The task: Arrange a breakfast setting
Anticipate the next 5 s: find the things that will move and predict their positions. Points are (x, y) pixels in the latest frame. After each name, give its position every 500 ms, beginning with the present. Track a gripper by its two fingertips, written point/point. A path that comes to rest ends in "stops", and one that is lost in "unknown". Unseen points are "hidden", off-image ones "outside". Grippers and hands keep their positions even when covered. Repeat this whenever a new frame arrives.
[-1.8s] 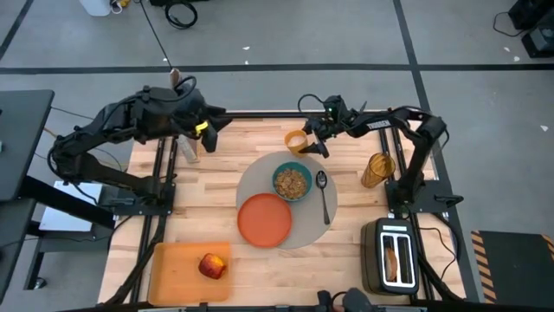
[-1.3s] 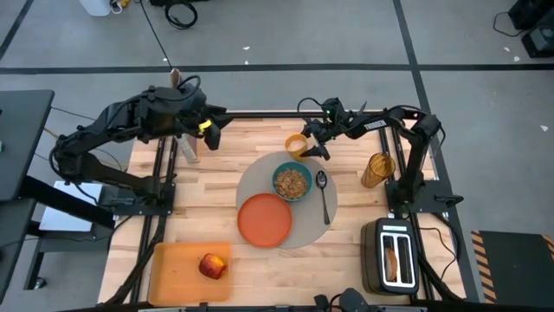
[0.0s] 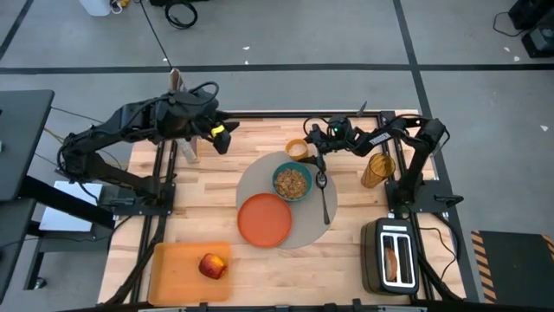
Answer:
robot's left gripper: (233, 116)/(239, 124) (233, 116)/(239, 124) (233, 116)/(239, 124) (231, 117)/(238, 125) (231, 117)/(238, 126) (229, 121)/(235, 130) (229, 121)/(235, 130) (229, 121)/(235, 130) (227, 132)/(232, 141) (218, 170)/(222, 179) (202, 214)/(206, 224)
robot's right gripper: (297, 160)/(296, 145) (297, 160)/(296, 145) (297, 160)/(297, 143) (300, 159)/(300, 141) (301, 151)/(302, 132) (298, 157)/(299, 140) (302, 161)/(304, 143) (310, 166)/(312, 149) (322, 162)/(325, 145) (320, 165)/(322, 146) (300, 199)/(303, 178)

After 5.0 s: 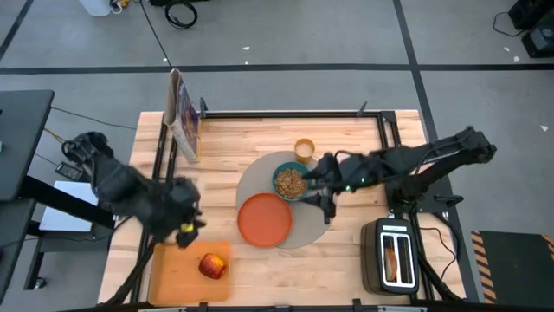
red and yellow apple: (212, 266) (212, 266) (212, 266) (212, 266) (214, 264) (212, 263) (211, 256) (219, 231) (242, 181) (253, 173) (256, 167)
robot's left gripper: (202, 214)/(206, 224) (185, 255)/(186, 266) (194, 248)/(190, 258) (202, 252)/(197, 261) (205, 253)/(202, 259) (201, 255)/(201, 256) (196, 253)/(196, 254) (199, 230)/(199, 231) (225, 182)/(225, 183) (240, 171)/(240, 171) (246, 167)/(246, 168)
robot's right gripper: (300, 199)/(303, 178) (280, 222)/(283, 203) (272, 222)/(276, 201) (270, 202)/(274, 182) (269, 198)/(275, 180) (269, 197)/(275, 180) (269, 200)/(275, 182) (274, 198)/(278, 180) (302, 183)/(308, 165) (302, 188)/(308, 170) (298, 191)/(304, 172)

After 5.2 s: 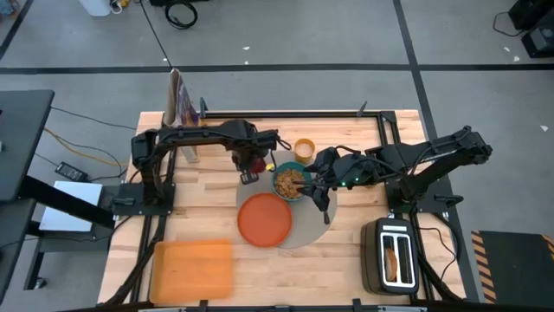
red and yellow apple: (256, 165) (255, 171) (258, 174) (260, 178) (261, 180) (260, 176) (258, 171) stops
robot's left gripper: (244, 165)/(244, 165) (245, 171)/(245, 172) (247, 169)/(249, 171) (252, 166)/(255, 170) (259, 159)/(261, 164) (259, 179)/(260, 185) (259, 191)/(256, 194) (258, 185)/(253, 188) (264, 180)/(256, 183) (267, 185)/(260, 189) (269, 182)/(262, 186)
robot's right gripper: (297, 190)/(304, 172) (294, 185)/(302, 168) (295, 188)/(302, 171) (295, 189)/(302, 172) (296, 191)/(302, 173) (297, 193)/(304, 175) (304, 209)/(309, 190) (304, 208)/(310, 190) (302, 205)/(309, 187) stops

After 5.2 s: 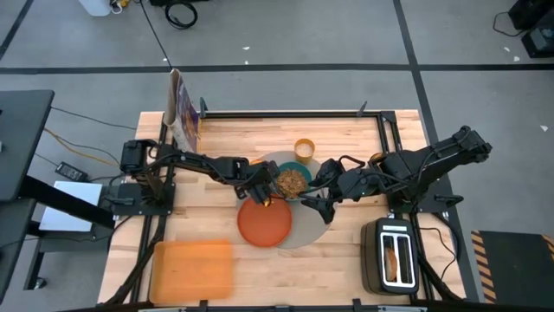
red and yellow apple: (258, 169) (258, 166) (259, 163) (261, 159) (263, 158) (263, 160) stops
robot's left gripper: (271, 180)/(265, 184) (268, 178)/(267, 179) (267, 168)/(267, 169) (268, 148)/(269, 149) (266, 152)/(266, 152) (268, 157)/(268, 158) (267, 155)/(268, 158) (266, 153)/(267, 157) (260, 151)/(262, 157) (259, 177)/(259, 183) (254, 210)/(253, 216)
robot's right gripper: (302, 203)/(309, 186) (302, 203)/(310, 186) (302, 203)/(310, 186) (302, 203)/(309, 186) (301, 201)/(308, 184) (300, 199)/(307, 183) (301, 206)/(307, 190) (302, 209)/(308, 193) (333, 237)/(348, 228) (386, 270)/(410, 265) (387, 269)/(400, 267)

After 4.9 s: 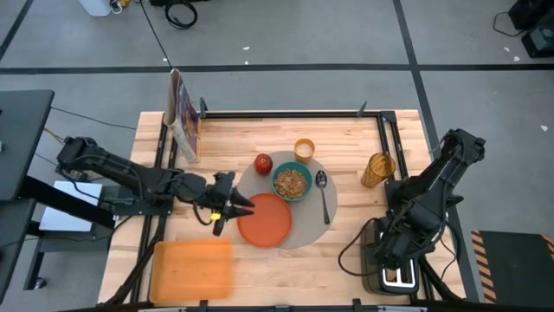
bagel half: (390, 264) (390, 267) (356, 253) (321, 239) (299, 232) (279, 225) (264, 220) stops
robot's left gripper: (255, 206)/(254, 212) (253, 214)/(251, 220) (253, 214)/(251, 220) (248, 211)/(246, 218) (229, 205)/(226, 211) (229, 204)/(226, 211) (229, 203)/(226, 210) (233, 177)/(231, 184) (236, 152)/(237, 158) (234, 143)/(235, 150) (224, 149)/(225, 155)
robot's right gripper: (388, 265)/(404, 262) (392, 274)/(400, 273) (420, 275)/(423, 274) (351, 247)/(354, 247) (277, 237)/(279, 237) (264, 226)/(266, 227) (268, 229)/(277, 229) (283, 214)/(286, 204) (320, 193)/(319, 193) (336, 193)/(335, 190) (341, 175)/(341, 172)

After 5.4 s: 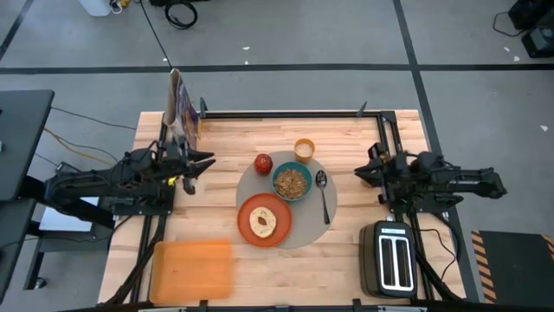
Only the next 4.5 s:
robot's left gripper: (215, 154)/(216, 160) (211, 159)/(211, 164) (214, 165)/(215, 171) (214, 162)/(215, 167) (215, 165)/(216, 171) stops

